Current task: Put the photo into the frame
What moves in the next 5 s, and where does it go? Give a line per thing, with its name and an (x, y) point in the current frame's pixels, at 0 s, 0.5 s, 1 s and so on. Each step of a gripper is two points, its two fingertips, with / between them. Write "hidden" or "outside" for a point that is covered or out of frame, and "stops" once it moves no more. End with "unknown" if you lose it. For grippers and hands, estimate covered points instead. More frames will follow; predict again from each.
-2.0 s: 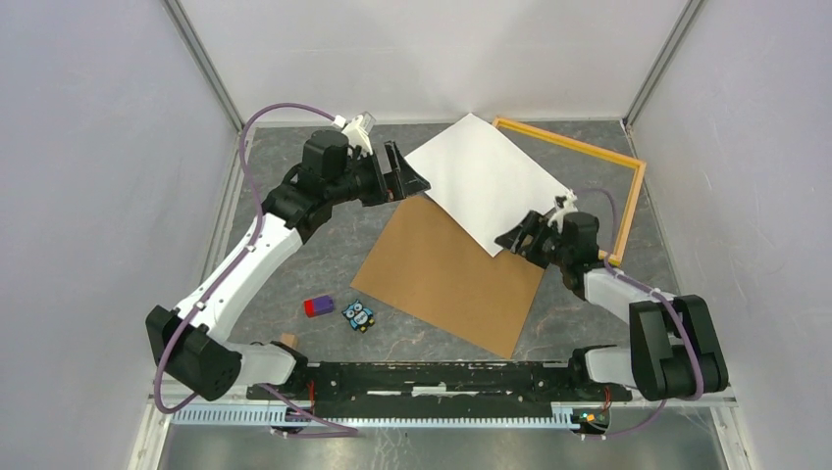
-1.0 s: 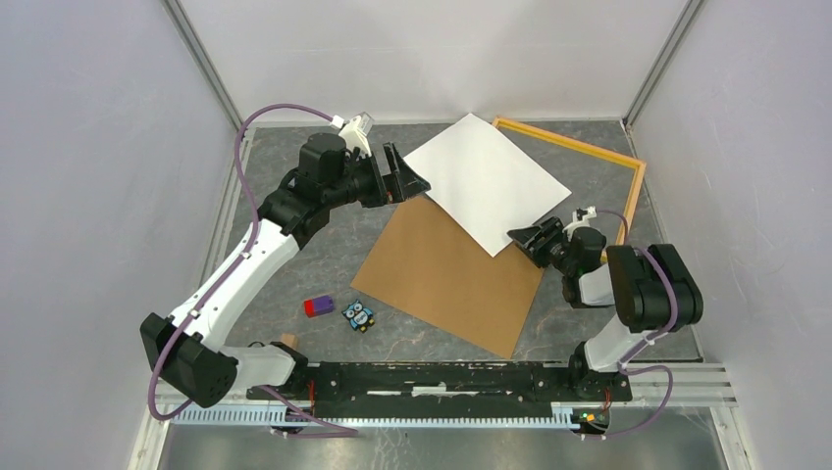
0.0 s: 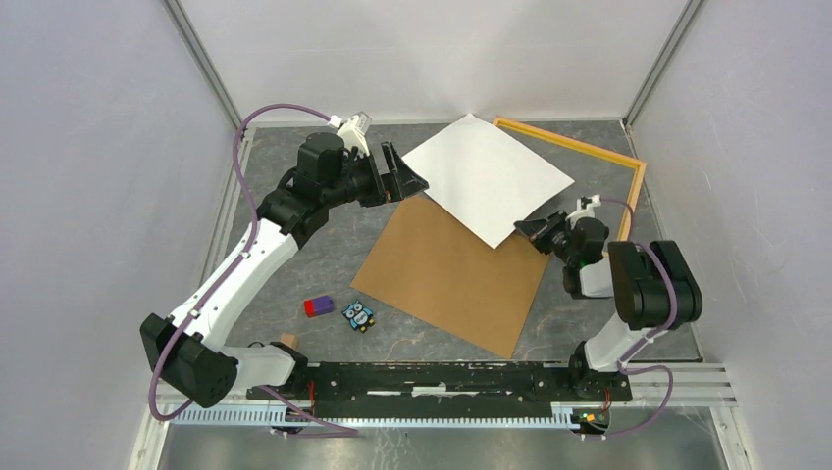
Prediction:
white photo sheet: (485, 175) (515, 178) (531, 192) (533, 190) (548, 192) (551, 193) (553, 193) (553, 193) (552, 193) (551, 188) (551, 186)
robot's left gripper: (398, 189)/(426, 183) (400, 191)/(428, 185) (406, 198)/(434, 192) (407, 200)/(435, 193) (408, 200)/(436, 194) stops
robot's right gripper: (518, 223)/(518, 223) (573, 212)/(573, 212) (606, 217)/(606, 217) (607, 221)/(607, 221) (629, 219)/(629, 219) (634, 216)/(634, 216) (568, 212)/(584, 218) (476, 227)/(497, 232) (475, 219)/(498, 226) (477, 197)/(500, 203) (477, 203)/(502, 205)

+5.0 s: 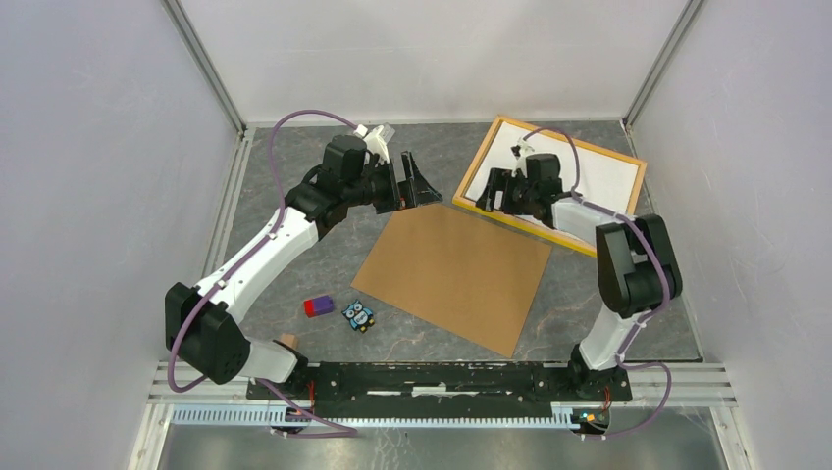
brown backing board: (454, 271) (454, 271) (454, 271) (454, 271) (454, 271) (454, 271) (454, 271) (453, 271) (446, 270) (459, 237) (473, 191)
robot's left gripper: (414, 203)/(441, 197) (421, 206)/(447, 201) (435, 216)/(459, 214) (434, 221)/(460, 218) (423, 222)/(452, 219) (365, 218)/(392, 203) (380, 207)/(406, 192) (394, 211)/(417, 193) (390, 210)/(408, 188) (394, 182)/(410, 160) (397, 135)/(410, 110)
robot's right gripper: (479, 203)/(505, 205) (573, 193)/(605, 201) (590, 209)/(620, 220) (527, 226)/(559, 227) (517, 267)/(548, 265) (526, 268)/(556, 275) (529, 258)/(555, 267) (526, 248)/(548, 258) (519, 246)/(540, 257) (528, 218)/(552, 229) (542, 165)/(570, 172)

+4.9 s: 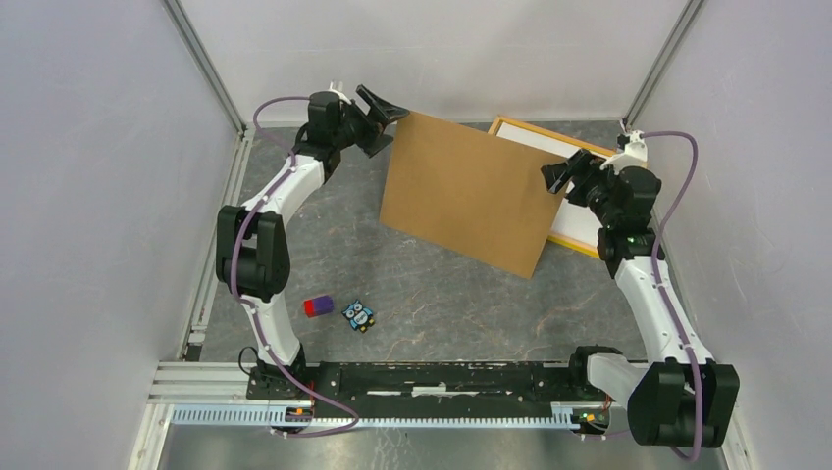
brown backing board: (472, 192) (481, 187) (482, 193) (475, 207) (482, 217) (481, 217) (482, 227) (481, 233) (477, 230) (479, 222) (485, 211)
robot's left gripper: (397, 137)/(410, 113) (396, 139)/(411, 116) (395, 152)/(414, 132) (406, 152)/(422, 131) (414, 169)/(430, 146) (407, 177)/(432, 159) (389, 205)/(416, 189) (398, 220)/(422, 202) stops
robot's right gripper: (541, 168)/(568, 175) (542, 159)/(573, 155) (540, 163)/(572, 151) (543, 181)/(574, 183) (541, 183)/(570, 188) (534, 182)/(565, 183) (540, 196)/(572, 198) (543, 249)/(567, 258) (538, 246)/(553, 254) (541, 226)/(549, 230) (537, 232)/(537, 232)

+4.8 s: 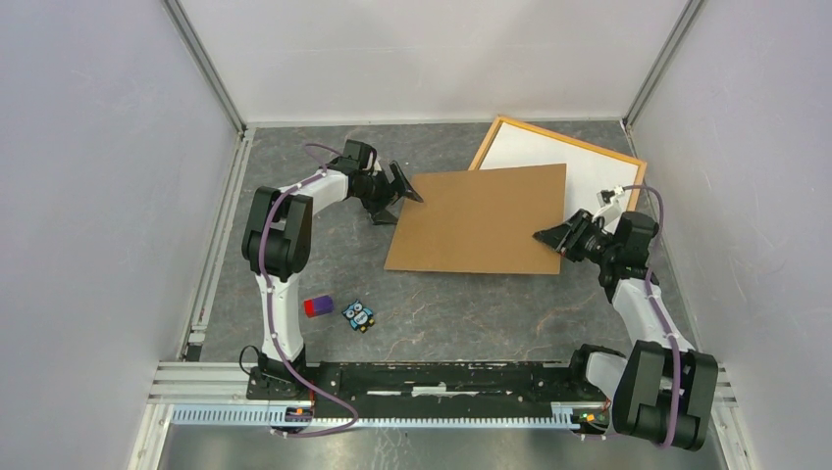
brown backing board: (481, 221) (493, 190) (457, 122) (421, 175) (401, 202) (399, 206) (403, 194) stops
robot's left gripper: (401, 221)/(422, 201) (393, 204)/(418, 185) (359, 160)/(382, 144) (355, 186)/(361, 154) (373, 234)/(376, 194) (380, 236)/(380, 233) (383, 225)/(383, 225) (382, 222)/(382, 222) (382, 221)/(382, 221) (382, 226)/(382, 226) (383, 228)/(383, 228)
robot's right gripper: (534, 234)/(538, 236) (545, 202)/(545, 202) (516, 144)/(516, 144) (475, 192)/(475, 192) (456, 211)/(456, 211) (452, 224)/(454, 201) (467, 242)/(488, 208) (456, 250)/(473, 261) (443, 227)/(450, 245) (424, 219)/(427, 230) (427, 218)/(430, 228)

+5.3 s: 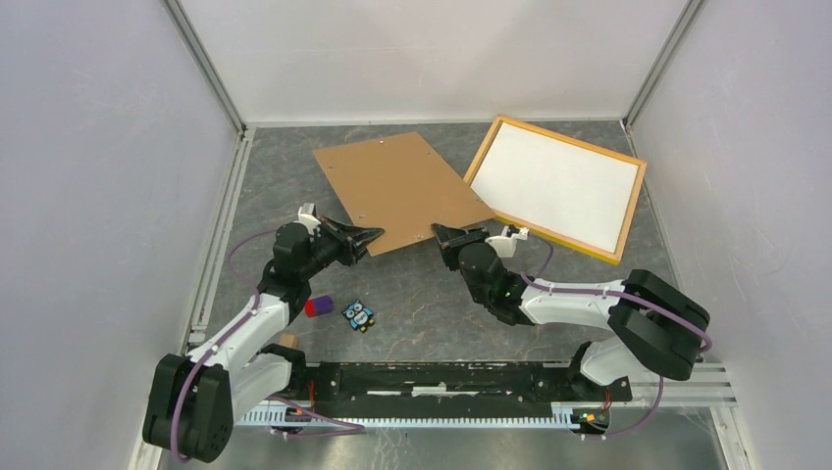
brown backing board: (402, 188) (397, 186) (400, 184) (425, 173) (475, 166) (523, 167) (556, 160) (569, 143) (578, 133) (585, 144) (588, 153)
robot's left gripper: (382, 230)/(382, 230) (383, 232)/(383, 232) (384, 231)/(384, 231) (388, 260)/(397, 239) (382, 243)/(401, 227) (412, 242)/(437, 230) (423, 238)/(449, 225) (432, 214)/(457, 204) (449, 199)/(469, 195) (447, 201)/(459, 199) (441, 204)/(463, 200)
robot's right gripper: (436, 224)/(436, 226) (438, 220)/(440, 226) (440, 214)/(440, 214) (470, 192)/(470, 192) (531, 179)/(531, 179) (581, 168)/(581, 168) (617, 160)/(617, 160) (632, 144)/(632, 144) (646, 142)/(646, 142) (646, 149)/(646, 149) (647, 154)/(647, 154)

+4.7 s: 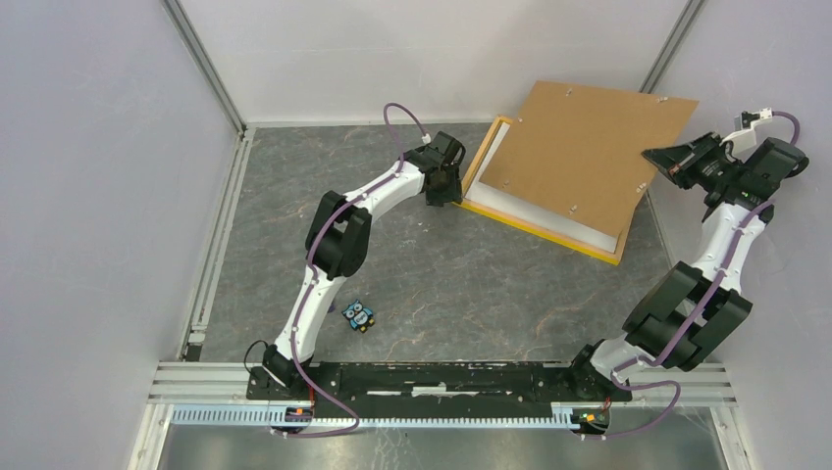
white photo sheet: (551, 186) (551, 186) (550, 186) (538, 191) (509, 200) (501, 205) (499, 206) (491, 208) (486, 209) (482, 211) (479, 214)
yellow wooden picture frame: (553, 187) (553, 187) (552, 188) (539, 192) (511, 201) (502, 206) (501, 208) (492, 209) (487, 210) (483, 212) (480, 215)
brown backing board: (588, 152) (588, 154) (588, 154) (570, 162) (532, 174) (522, 183) (513, 190) (502, 196) (501, 203) (500, 209) (497, 210)
robot's left gripper: (443, 204)/(459, 202) (441, 202)/(466, 197) (437, 201)/(458, 196) (429, 208)/(451, 202) (394, 234)/(421, 228) (379, 235)/(412, 230) (387, 226)/(416, 219) stops
robot's right gripper: (648, 152)/(648, 152) (647, 154)/(647, 154) (647, 154)/(647, 154) (638, 157)/(638, 157) (597, 162)/(597, 162) (586, 169)/(586, 169) (576, 177)/(576, 177) (564, 175)/(567, 180) (555, 188)/(560, 200) (561, 197)/(561, 198) (561, 191)/(561, 191)

